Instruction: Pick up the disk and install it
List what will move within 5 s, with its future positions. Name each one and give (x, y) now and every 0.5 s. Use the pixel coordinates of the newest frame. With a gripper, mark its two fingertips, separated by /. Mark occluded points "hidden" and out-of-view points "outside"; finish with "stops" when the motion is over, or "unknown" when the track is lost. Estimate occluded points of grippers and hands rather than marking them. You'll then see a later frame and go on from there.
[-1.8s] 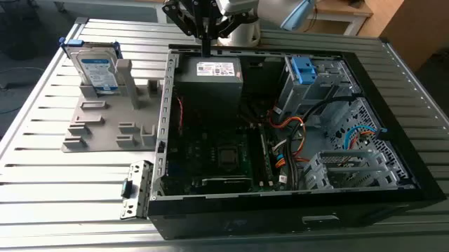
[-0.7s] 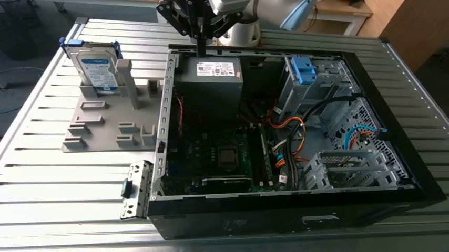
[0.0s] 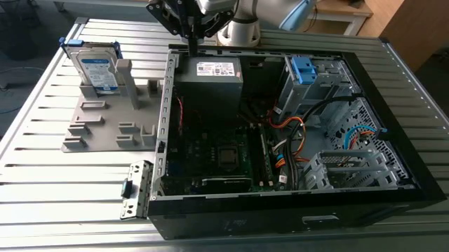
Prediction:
gripper: (192, 56)/(196, 56) (188, 56)/(192, 56) (184, 55)/(188, 55) (180, 55)/(185, 55) (175, 55)/(180, 55) (171, 55)/(175, 55) (167, 55)/(171, 55) (163, 55)/(168, 55) (159, 55)/(164, 55) (154, 55)/(159, 55) (150, 55)/(155, 55)

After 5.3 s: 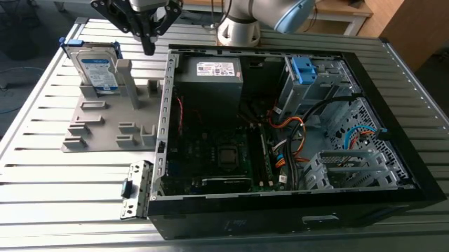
gripper: (148, 55)/(152, 55) (143, 55)/(148, 55) (140, 55)/(144, 54) (137, 55)/(141, 54) (133, 54)/(138, 54) (130, 54)/(135, 54) (127, 54)/(131, 54) (124, 54)/(128, 54) (122, 54)/(127, 54) (120, 54)/(125, 54) (119, 54)/(123, 54)

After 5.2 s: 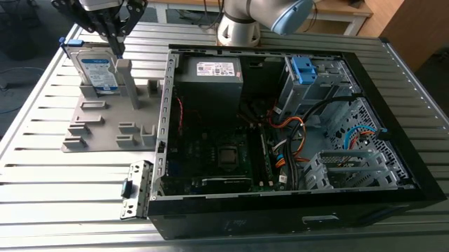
gripper: (118, 54)/(122, 54) (117, 54)/(121, 54) (116, 55)/(120, 55) (115, 55)/(119, 55) (114, 56)/(118, 56) (113, 56)/(117, 56) (113, 57)/(117, 56) (112, 57)/(116, 57) (107, 55)/(112, 55) (103, 54)/(107, 54) (99, 55)/(104, 54)

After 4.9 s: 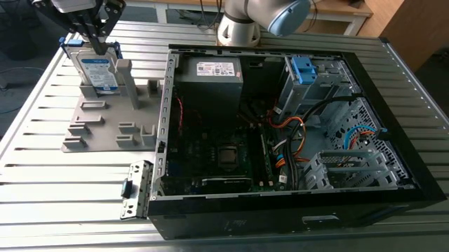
gripper: (100, 55)/(105, 54) (96, 55)/(100, 54) (92, 56)/(96, 55) (88, 56)/(93, 55) (86, 56)/(90, 56) (83, 57)/(88, 56) (81, 57)/(85, 57) (79, 58)/(83, 57) (77, 59)/(81, 58) (74, 59)/(78, 58) (71, 59)/(76, 58)

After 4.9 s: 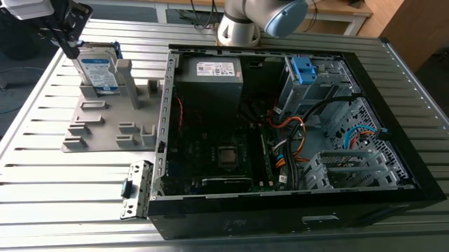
gripper: (72, 59)/(76, 58) (70, 58)/(74, 57) (69, 57)/(73, 56) (67, 56)/(72, 55) (70, 53)/(75, 53) (74, 52)/(78, 51) (78, 51)/(82, 50) stops

